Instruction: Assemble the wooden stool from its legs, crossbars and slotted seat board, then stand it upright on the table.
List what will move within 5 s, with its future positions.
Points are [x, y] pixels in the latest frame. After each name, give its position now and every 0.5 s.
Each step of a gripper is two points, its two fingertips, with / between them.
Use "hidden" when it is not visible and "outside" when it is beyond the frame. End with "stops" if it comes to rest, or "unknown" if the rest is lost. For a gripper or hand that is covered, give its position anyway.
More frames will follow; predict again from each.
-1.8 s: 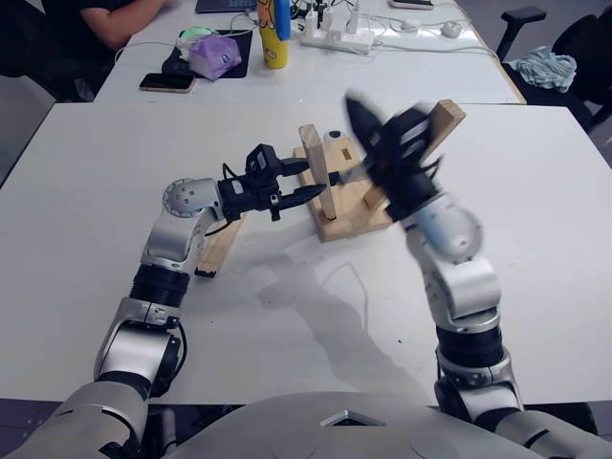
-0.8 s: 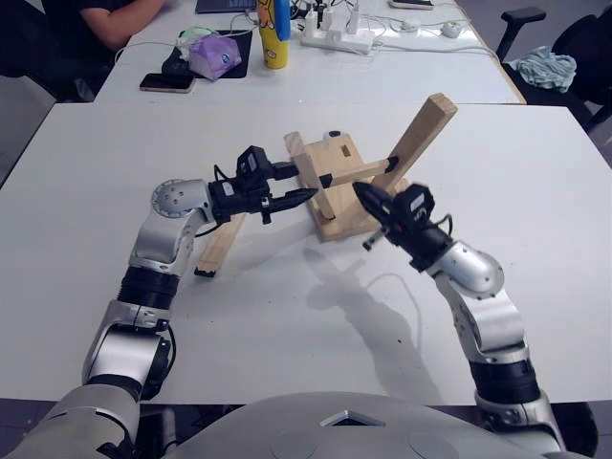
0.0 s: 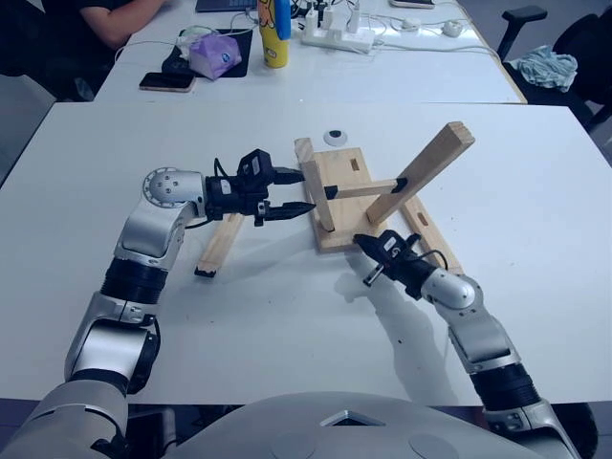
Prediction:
wooden stool seat with two legs and crossbar: [363, 187] [353, 186] [344, 186] [343, 186] [344, 186] [349, 184] stops
left gripper: [307, 175]/[317, 206] [279, 194]/[301, 217] [245, 202]/[274, 215] [195, 167]/[211, 166] [196, 134]/[204, 132] [244, 130]/[249, 128] [244, 132]/[250, 129] [248, 184]/[253, 184] [273, 219]/[278, 219] [227, 112]/[234, 110] outside
right gripper: [354, 238]/[357, 234] [344, 238]/[347, 234] [352, 232]/[356, 228] [424, 198]/[430, 193] [457, 149]/[462, 146] [449, 138]/[454, 136] [453, 134]/[459, 132] [421, 179]/[426, 176] [356, 230]/[361, 227] [332, 222]/[336, 219] [328, 213]/[333, 210]

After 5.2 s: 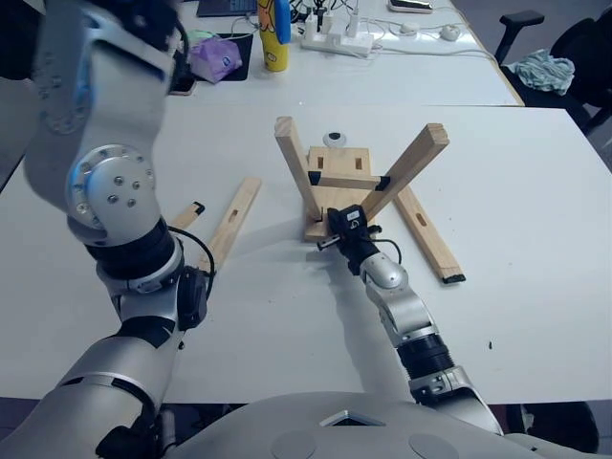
wooden stool seat with two legs and crossbar: [350, 183] [352, 186] [352, 181] [341, 180] [328, 181] [314, 182] [316, 191] [321, 199] [323, 200] [315, 200] [305, 196]
left gripper: outside [325, 77]/[334, 77] [223, 99]/[229, 97] [220, 138]/[225, 137] [248, 181]/[253, 181] [276, 223]/[280, 225] [254, 203]/[258, 206] [250, 208]/[253, 211] [293, 270]/[295, 274] [282, 241]/[285, 245] [265, 216]/[269, 220]
right gripper: [327, 210]/[332, 208] [327, 213]/[332, 210] [343, 217]/[347, 214] [346, 214]/[349, 211] [344, 209]/[347, 205] [343, 204]/[345, 199] [344, 189]/[346, 185] [351, 183]/[353, 180] [365, 197]/[366, 194] [362, 211]/[364, 207] [359, 203]/[361, 199]

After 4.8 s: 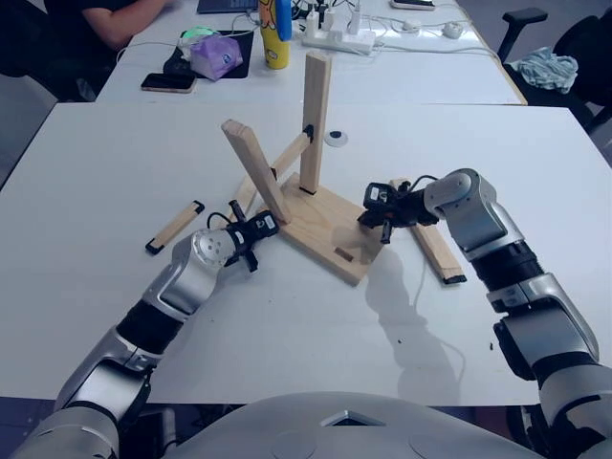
wooden stool seat with two legs and crossbar: [305, 196] [305, 196] [324, 197] [330, 202] [325, 202] [329, 192] stops
short wooden crossbar with black ends: [175, 228] [175, 228] [175, 228] [175, 228] [175, 228] [175, 228] hidden hidden [172, 226] [194, 221] [246, 207]
left gripper: [271, 222]/[274, 226] [257, 208]/[261, 212] [283, 208]/[286, 211] [287, 204]/[290, 208] [283, 207]/[286, 210] [286, 202]/[289, 206] [218, 193]/[235, 198] [167, 203]/[190, 210] [156, 226]/[174, 235] [183, 224]/[197, 234] [232, 212]/[246, 225]
right gripper: [358, 221]/[360, 217] [361, 176]/[362, 172] [368, 229]/[369, 226] [359, 245]/[361, 241] [353, 228]/[355, 224] [355, 215]/[357, 211] [361, 210]/[363, 207] [359, 212]/[361, 208] [349, 217]/[351, 213] [340, 211]/[342, 209] [323, 201]/[327, 205]

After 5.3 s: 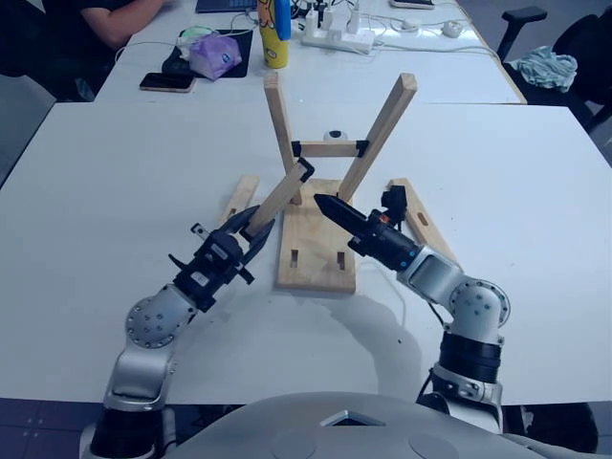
short wooden crossbar with black ends: [277, 199] [300, 204] [299, 205] [303, 209] [335, 207] [399, 195] [449, 187] [449, 190] [450, 190] [452, 192] [440, 195]
left gripper: [261, 205]/[275, 219] [286, 207]/[299, 221] [283, 210]/[297, 223] [278, 207]/[297, 221] [270, 197]/[293, 213] [263, 198]/[288, 212] [258, 199]/[283, 212] [260, 201]/[284, 213] [261, 202]/[285, 215] stops
right gripper: [314, 195]/[318, 202] [312, 164]/[326, 163] [319, 164]/[323, 168] [321, 170]/[323, 175] [353, 169]/[352, 174] [420, 157]/[417, 164] [472, 149]/[469, 156] [472, 153]/[469, 161] [475, 156]/[471, 164] [477, 158]/[472, 165] [456, 165]/[450, 172]

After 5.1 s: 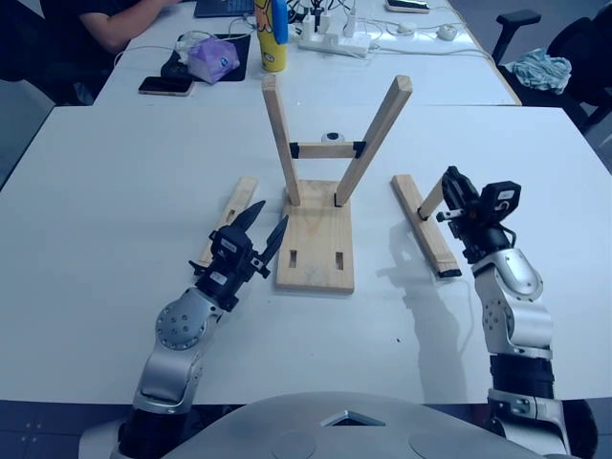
short wooden crossbar with black ends: [437, 195] [437, 195] [440, 195] [442, 192] [439, 195] [437, 196] [439, 196] [440, 196] [426, 202] [369, 225] [368, 225]
slotted wooden stool leg: [426, 226] [427, 227] [427, 227] [424, 228] [425, 228] [427, 228] [427, 228] [427, 228] [422, 228] [406, 231] [406, 231]
left gripper: [266, 200]/[289, 214] [266, 198]/[289, 212] [266, 196]/[289, 210] [264, 194]/[287, 208] [264, 194]/[287, 207] [264, 193]/[288, 206] [264, 192]/[287, 205] [264, 192]/[287, 205] [264, 191]/[288, 204] [266, 187]/[290, 201] [262, 195]/[285, 208]
right gripper: [450, 166]/[445, 174] [450, 164]/[445, 172] [453, 167]/[447, 175] [423, 216]/[434, 214] [451, 121]/[460, 118] [464, 66]/[471, 63] [447, 110]/[453, 107] [465, 76]/[472, 73] [486, 37]/[493, 33] [441, 167]/[446, 165] [431, 186]/[434, 191]

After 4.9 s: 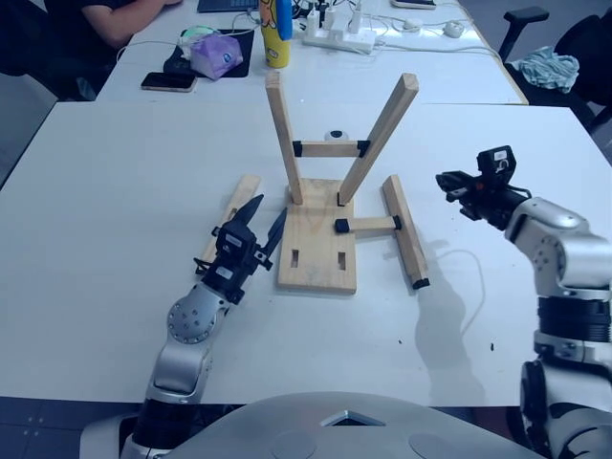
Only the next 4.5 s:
short wooden crossbar with black ends: [368, 225] [368, 225] [368, 227] [384, 241] [406, 243] [415, 249] [386, 262] [376, 264] [370, 259] [363, 254]
slotted wooden stool leg: [406, 231] [406, 231] [407, 231] [421, 235] [409, 242] [389, 251] [357, 260] [348, 260] [344, 255] [339, 248]
left gripper: [264, 194]/[287, 207] [254, 201]/[279, 211] [253, 201]/[278, 212] [257, 206]/[293, 218] [281, 201]/[294, 212] [307, 200]/[302, 209] [328, 208]/[320, 217] [330, 212]/[323, 219] [323, 209]/[318, 216] [316, 204]/[311, 211]
right gripper: [436, 176]/[439, 181] [408, 226]/[414, 231] [399, 257]/[406, 259] [422, 257]/[427, 259] [419, 272]/[425, 274] [406, 288]/[413, 290] [377, 299]/[384, 300] [367, 299]/[375, 300] [368, 287]/[375, 290] [372, 269]/[378, 276]

